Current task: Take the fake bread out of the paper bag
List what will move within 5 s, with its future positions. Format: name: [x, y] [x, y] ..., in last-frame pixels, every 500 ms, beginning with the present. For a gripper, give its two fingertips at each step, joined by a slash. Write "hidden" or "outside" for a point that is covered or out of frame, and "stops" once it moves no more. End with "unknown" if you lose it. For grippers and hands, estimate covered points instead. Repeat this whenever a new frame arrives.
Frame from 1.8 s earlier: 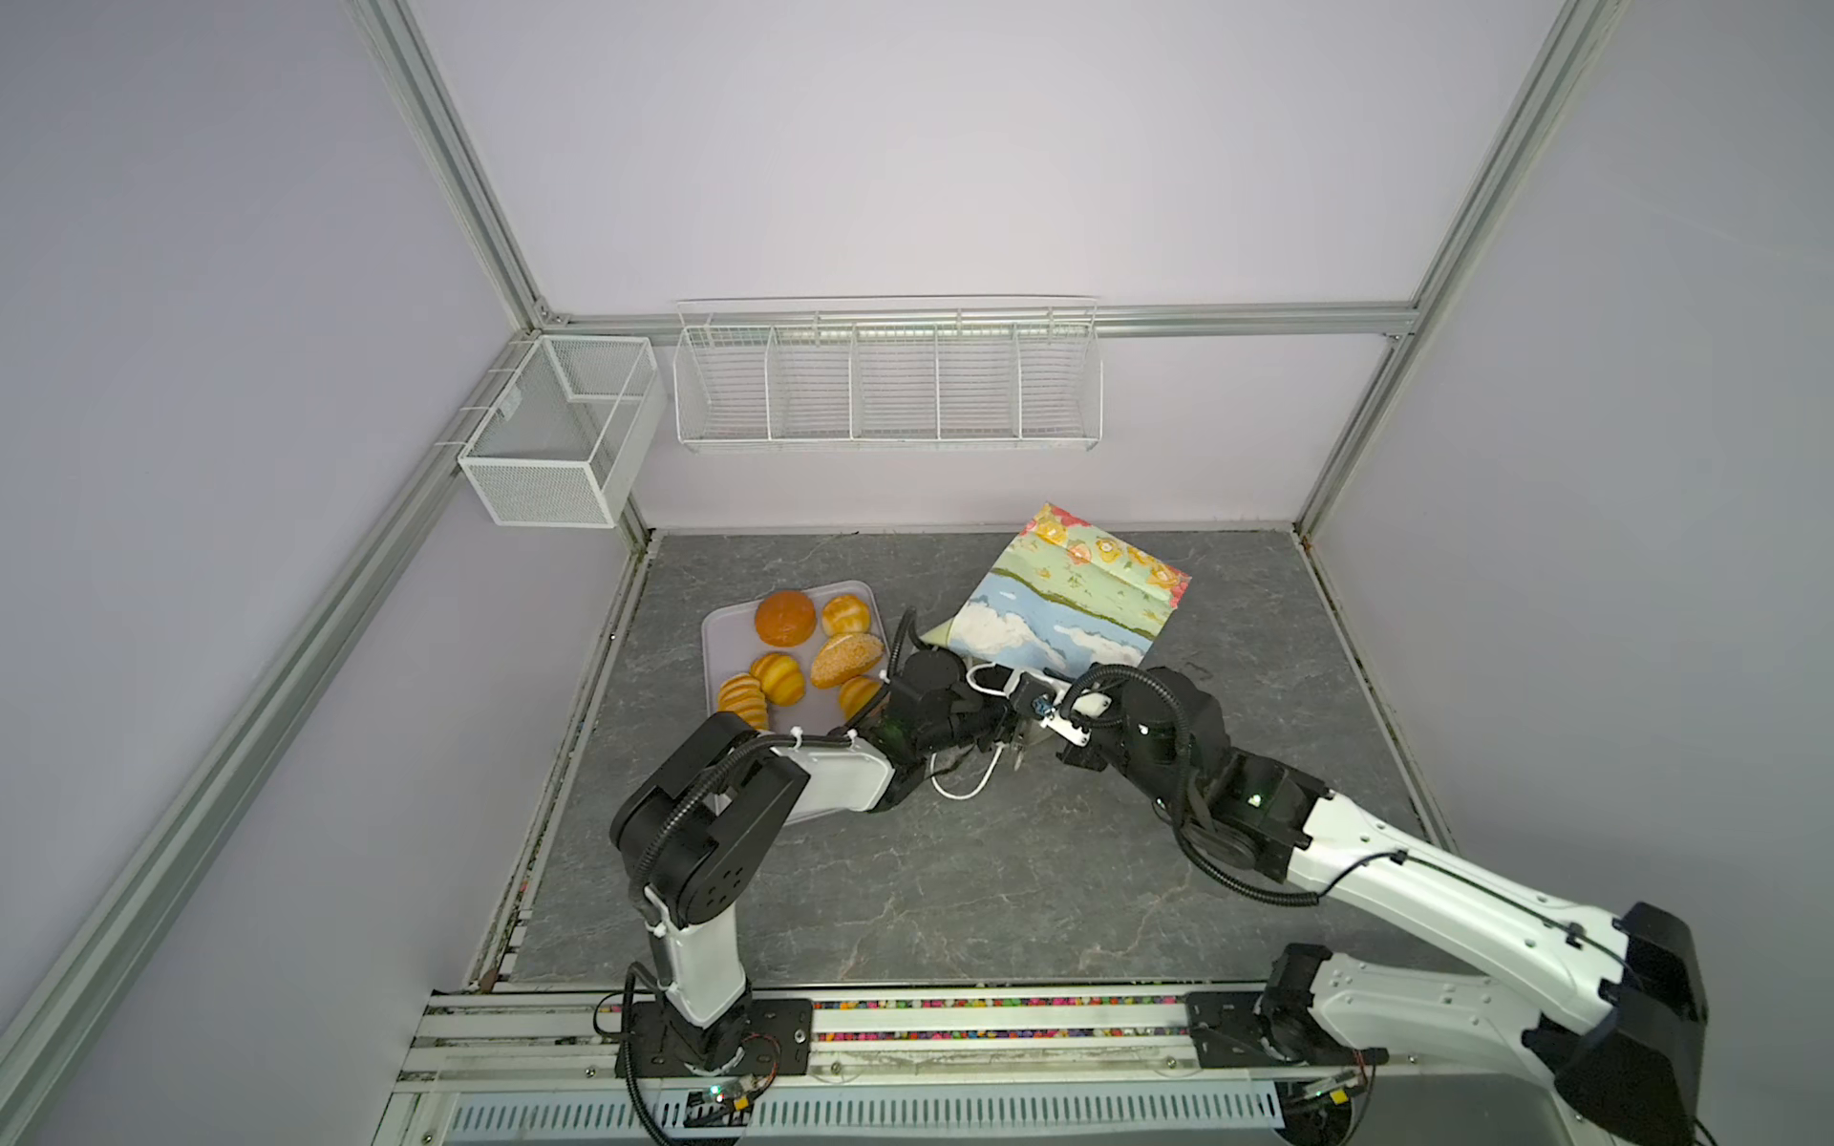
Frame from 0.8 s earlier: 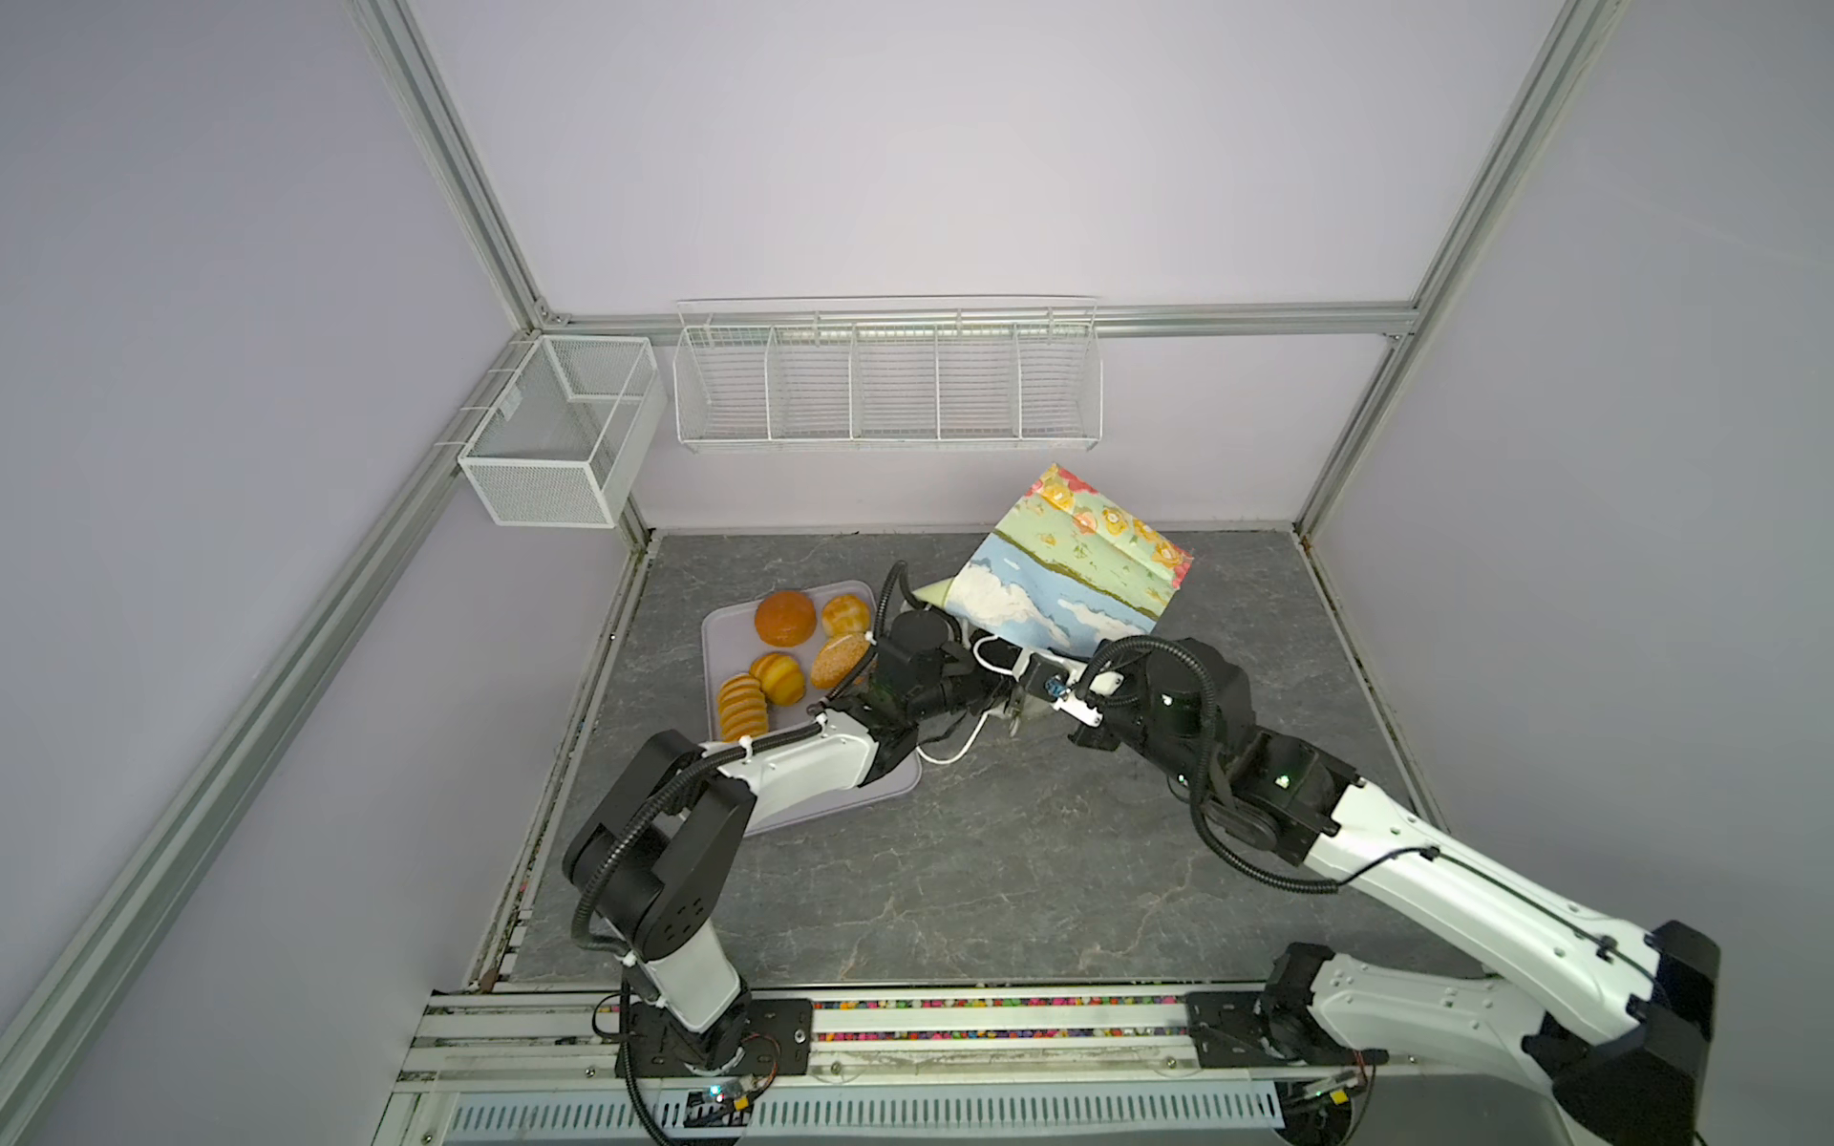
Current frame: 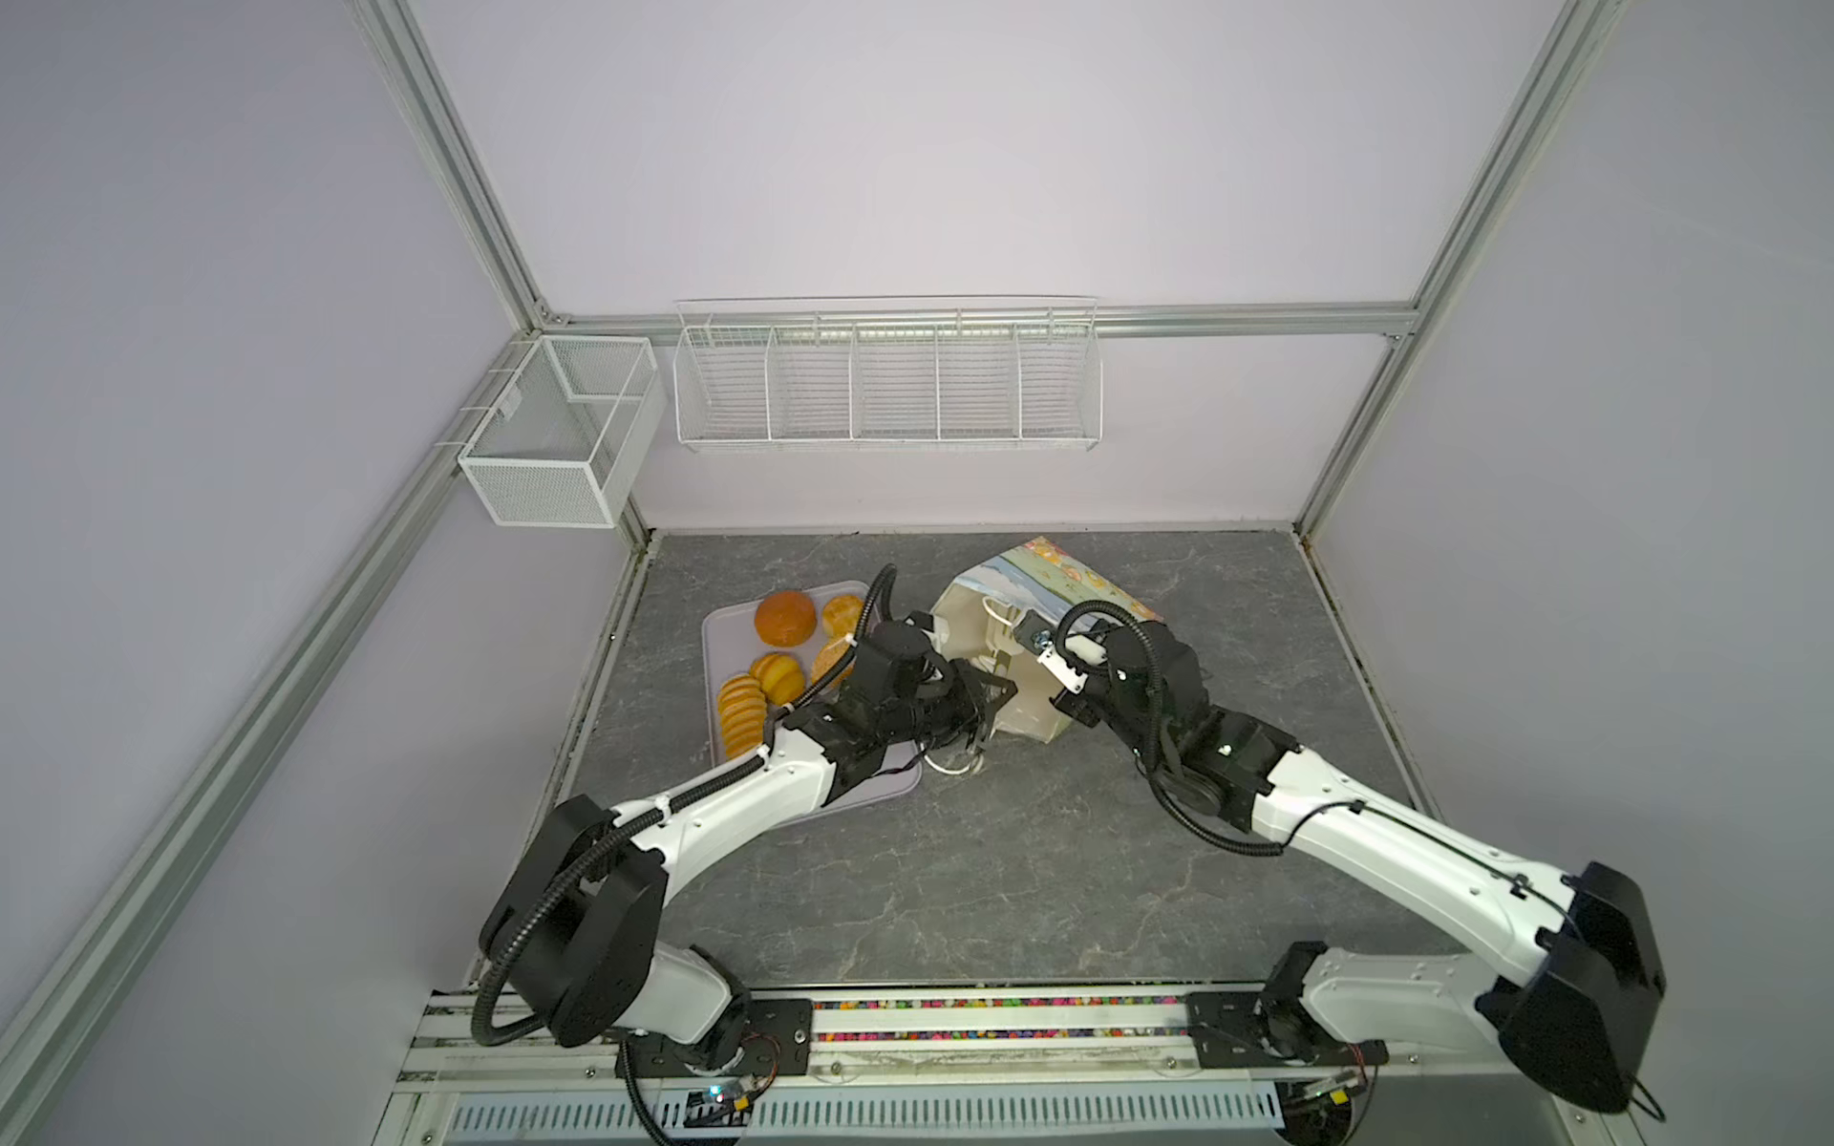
printed paper bag: [1040, 627] [1031, 639] [1029, 643] [1029, 640] [1026, 635] [1034, 610] [1050, 604] [1055, 605] [1083, 596] stops
long ridged bread loaf: hidden hidden [986, 636] [927, 621] [841, 637] [831, 709] [828, 743] [823, 743] [823, 740] [830, 749] [829, 755]
white-tipped metal tongs: [991, 682] [963, 699] [927, 712] [872, 712] [802, 726] [799, 773] [801, 800] stops
left gripper: [1009, 682]/[994, 708] [973, 701]/[961, 728] [935, 720]/[923, 749] [885, 727]/[869, 759] [818, 737]/[805, 767] [816, 780]/[803, 806] [816, 806]/[804, 830] stops
right gripper: [1037, 636]/[1046, 645] [1050, 632]/[1057, 643] [1059, 634]/[1065, 646] [1057, 639]/[1063, 650] [1058, 633]/[1064, 644] [1081, 592]/[1087, 604] [1095, 566]/[1101, 578] [1097, 554]/[1103, 566] [1112, 541]/[1118, 556] [1114, 531]/[1128, 566] [1138, 526]/[1152, 565]

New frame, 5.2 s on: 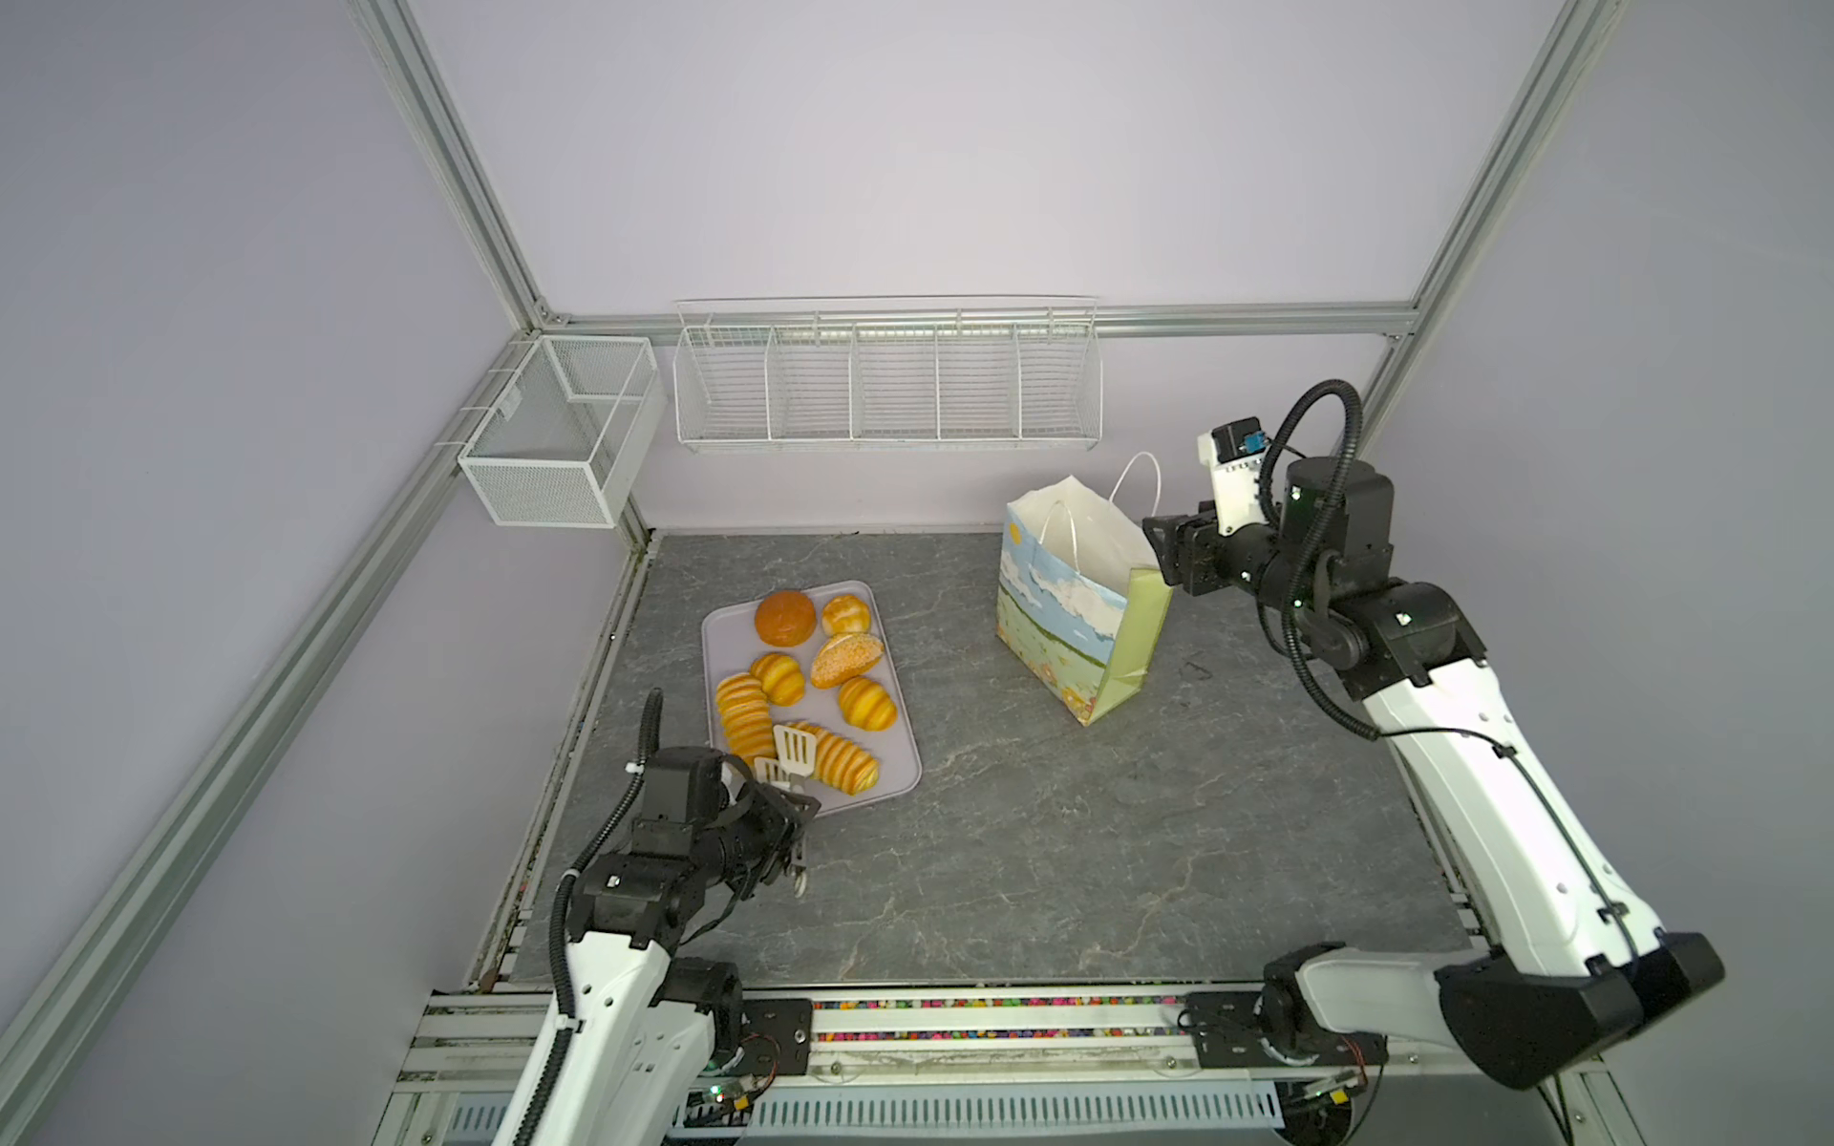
printed paper bag: [1083, 599] [1083, 599] [1083, 599] [1094, 598] [1115, 596] stops
white-tipped metal tongs: [797, 802] [771, 774] [863, 705] [966, 684] [1011, 706] [1007, 709] [1001, 714] stops
left gripper: [811, 805]/[797, 831] [788, 776]/[777, 802] [874, 711]/[860, 733] [976, 691]/[957, 708] [1020, 717]/[996, 725] [1018, 721]/[991, 727] [1024, 713]/[977, 721] [982, 656]/[932, 668] [805, 596]/[768, 610] [768, 673]/[734, 682] [762, 688]/[728, 696]
right gripper: [1146, 524]/[1161, 564] [1169, 559]/[1183, 599] [1209, 630]/[1221, 673] [1219, 681]/[1224, 724] [1209, 701]/[1212, 744] [1207, 698]/[1210, 741] [1208, 693]/[1211, 737] [1223, 670]/[1222, 716] [1241, 645]/[1238, 688] [1203, 688]/[1201, 725] [1203, 670]/[1198, 705]

